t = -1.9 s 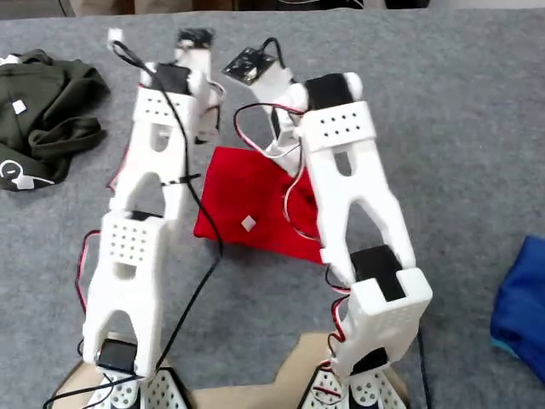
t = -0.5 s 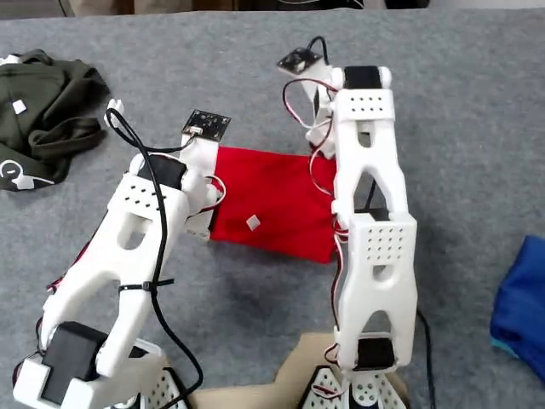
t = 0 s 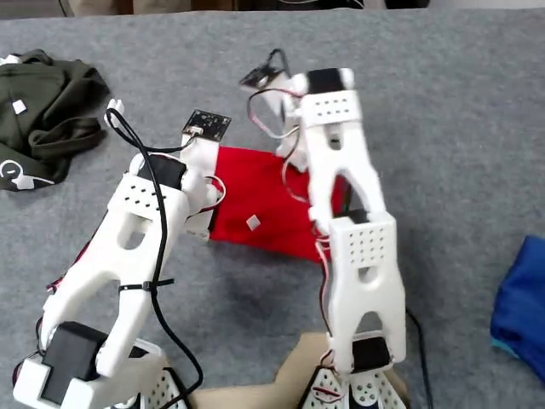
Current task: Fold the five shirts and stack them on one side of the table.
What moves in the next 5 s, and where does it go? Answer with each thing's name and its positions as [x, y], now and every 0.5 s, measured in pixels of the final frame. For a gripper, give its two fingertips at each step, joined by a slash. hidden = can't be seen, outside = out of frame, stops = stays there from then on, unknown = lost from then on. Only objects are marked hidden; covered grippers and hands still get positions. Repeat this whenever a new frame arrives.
left gripper: [207, 240]/[214, 234] [190, 233]/[198, 228] [180, 229]/[188, 226] [180, 230]/[188, 226] [170, 230]/[179, 227] [146, 227]/[156, 224] [129, 228]/[138, 225] stops
right gripper: [303, 176]/[312, 171] [297, 195]/[306, 191] [301, 217]/[310, 213] [304, 237]/[312, 232] [310, 231]/[319, 227] [330, 187]/[339, 182] [324, 184]/[333, 180] [322, 176]/[330, 172] [322, 161]/[330, 157] [328, 154]/[337, 150] [334, 207]/[344, 200]

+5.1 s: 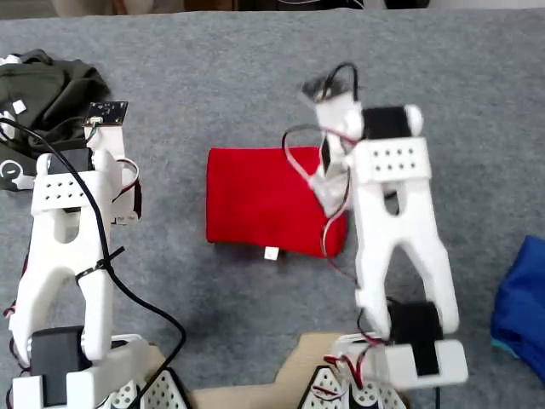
red folded shirt: [276, 200] [276, 200] [276, 200] [276, 200] [276, 199] [276, 197] [276, 196] [320, 173] [395, 159] [490, 191] [538, 248]
left gripper: [129, 228]/[138, 225] [129, 228]/[138, 226] [129, 229]/[138, 227] [129, 229]/[138, 227] [129, 229]/[138, 227] [129, 229]/[138, 227] [129, 229]/[138, 227] [125, 232]/[135, 229] [121, 230]/[131, 226] [119, 224]/[129, 221] [119, 221]/[128, 218]
right gripper: [335, 220]/[346, 213] [307, 230]/[332, 228] [295, 238]/[316, 224] [296, 237]/[312, 218] [289, 234]/[305, 217] [279, 231]/[296, 217] [283, 222]/[293, 215] [337, 192]/[345, 187] [415, 170]/[422, 166] [471, 170]/[479, 167] outside

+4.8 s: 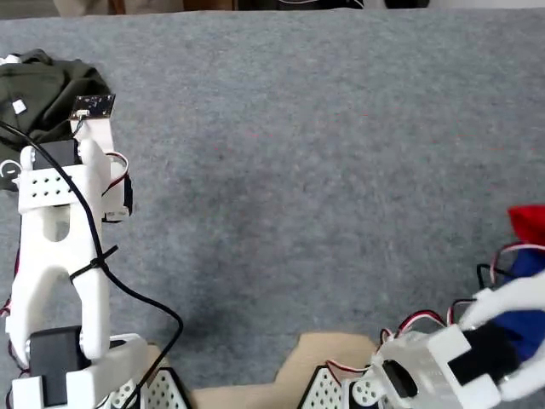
red folded shirt: [538, 234] [537, 267] [536, 301] [535, 320] stops
olive green printed shirt: [41, 118] [41, 118] [41, 118] [41, 118] [41, 118] [41, 118] [41, 118] [43, 116] [52, 103] [93, 111] [162, 171]
left gripper: [119, 224]/[129, 221] [118, 217]/[128, 214] [117, 210]/[127, 207] [107, 204]/[118, 200] [85, 198]/[96, 193] [45, 176]/[60, 170] [4, 153]/[24, 147] [16, 137]/[26, 133] [29, 112]/[36, 109] [71, 96]/[79, 94] [148, 138]/[157, 135]
right gripper: outside outside outside outside [525, 188]/[540, 188] [429, 167]/[442, 167] [332, 145]/[343, 145] [332, 145]/[343, 145] [332, 145]/[343, 145] [332, 145]/[343, 145] [337, 145]/[348, 145]

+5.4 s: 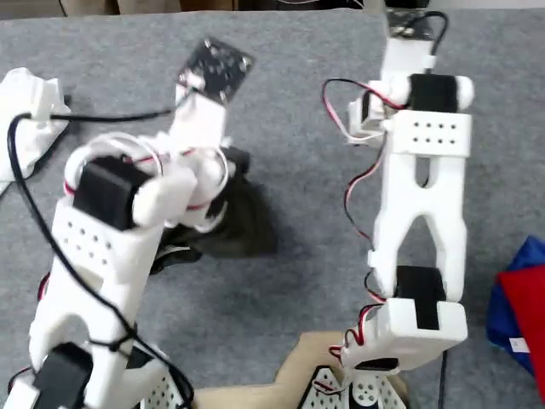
olive green printed shirt: [207, 215] [217, 236] [217, 236] [217, 236] [217, 236] [214, 235] [194, 222] [196, 233] stops
left gripper: [213, 200]/[222, 198] [170, 220]/[209, 189] [95, 223]/[121, 203] [92, 245]/[119, 226] [96, 246]/[118, 232] [97, 224]/[105, 218] [68, 158]/[75, 153] [75, 193]/[83, 187] [89, 228]/[97, 222] stops
right gripper: [354, 143]/[365, 144] [364, 154]/[375, 156] [308, 176]/[322, 174] [295, 181]/[310, 177] [295, 182]/[310, 179] [295, 182]/[310, 179] [294, 182]/[308, 179] [230, 175]/[250, 169] [195, 180]/[217, 172] [204, 195]/[215, 190] [221, 174]/[230, 170]

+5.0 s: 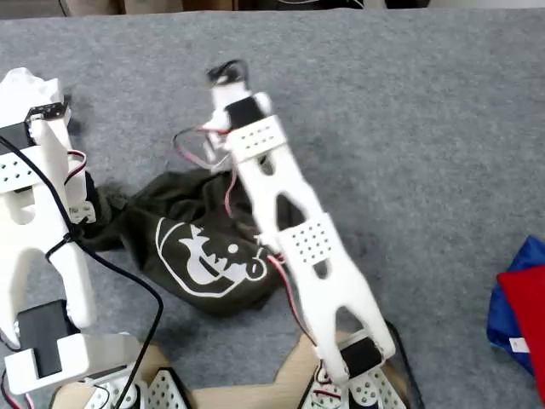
olive green printed shirt: [198, 234] [217, 192] [209, 119] [192, 169] [188, 201] [153, 213] [72, 195] [151, 192] [226, 234] [254, 253] [266, 260]
left gripper: [89, 228]/[97, 222] [87, 215]/[95, 209] [43, 150]/[49, 143] [17, 159]/[22, 153] [30, 176]/[36, 169] [28, 169]/[35, 161] [5, 124]/[9, 118] [135, 99]/[143, 104] [293, 169]/[303, 166] [319, 186]/[341, 175] [219, 181]/[246, 166]
right gripper: [221, 174]/[230, 170] [278, 105]/[286, 102] [295, 47]/[303, 43] [301, 93]/[309, 89] [321, 188]/[330, 184] [291, 247]/[300, 242] [187, 253]/[193, 245] [237, 236]/[248, 228] [402, 237]/[418, 237] [444, 243]/[461, 246] [380, 254]/[398, 253]

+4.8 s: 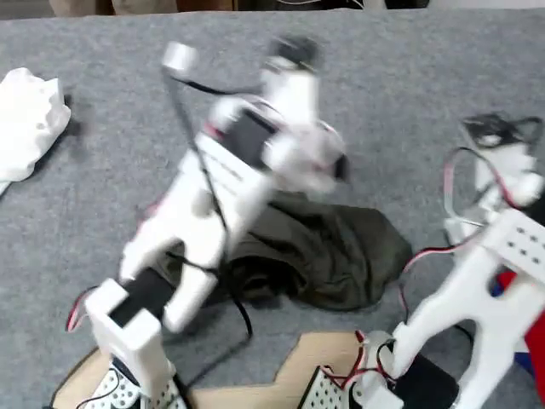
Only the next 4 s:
olive green printed shirt: [266, 260] [266, 260] [266, 260] [266, 260] [266, 256] [266, 248] [266, 240] [285, 232] [298, 228]
left gripper: [315, 184]/[345, 169] [74, 176]/[97, 162] outside outside outside outside outside [37, 261]/[71, 246] [135, 244]/[166, 237]
right gripper: [448, 247]/[465, 251] [277, 265]/[297, 255] [180, 276]/[200, 261] [135, 283]/[151, 268] [149, 263]/[157, 255] [209, 217]/[217, 212] [319, 177]/[329, 175] [380, 181]/[389, 181] [396, 179]/[405, 180]

